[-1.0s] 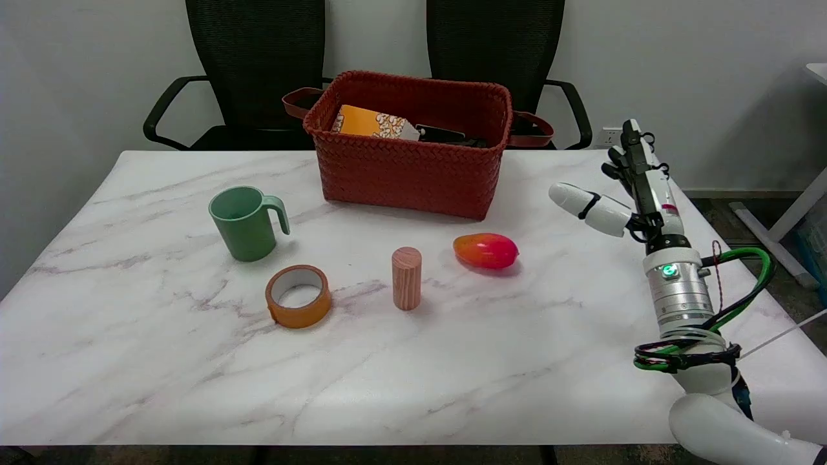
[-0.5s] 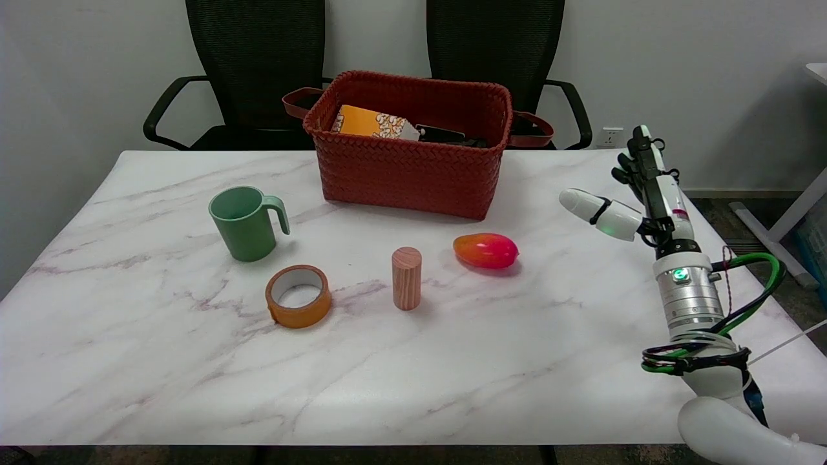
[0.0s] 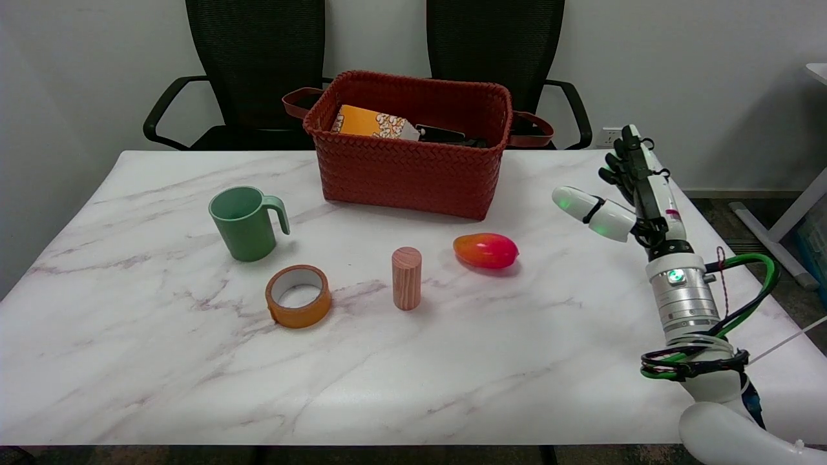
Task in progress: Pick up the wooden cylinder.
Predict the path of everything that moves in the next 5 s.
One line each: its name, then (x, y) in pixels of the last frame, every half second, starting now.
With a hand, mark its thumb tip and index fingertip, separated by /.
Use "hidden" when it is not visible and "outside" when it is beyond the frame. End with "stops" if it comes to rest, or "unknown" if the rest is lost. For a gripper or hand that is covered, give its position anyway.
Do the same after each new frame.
five-fingered robot hand: (556, 195)/(628, 128) (521, 198)/(578, 133) (479, 211)/(531, 141) (445, 231)/(488, 160) (421, 248)/(463, 180) (403, 261)/(439, 191) (392, 284)/(426, 201) (384, 283)/(421, 205) (377, 278)/(416, 207) (371, 274)/(412, 209) (371, 273)/(414, 212)

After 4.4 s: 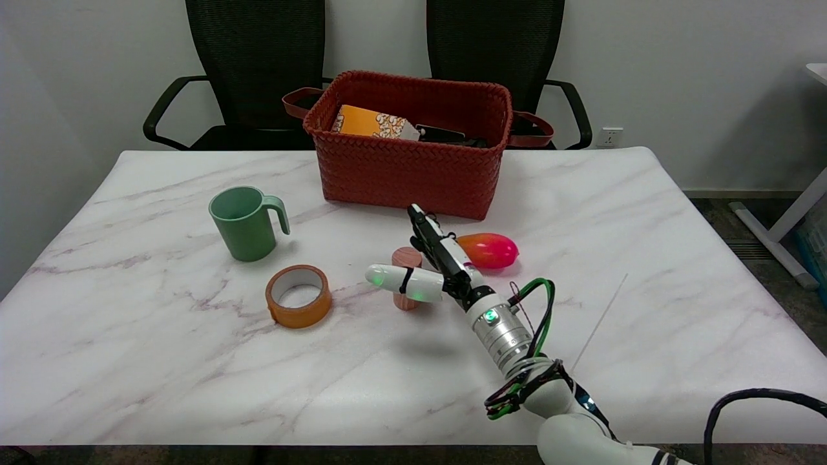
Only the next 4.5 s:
five-fingered robot hand: (371, 274)/(412, 208) (371, 273)/(414, 211) (372, 272)/(415, 214) (370, 273)/(414, 216) (365, 278)/(410, 216) (360, 283)/(405, 217) (358, 283)/(403, 219) (363, 270)/(381, 243) (369, 259)/(386, 247) (372, 252)/(394, 245)

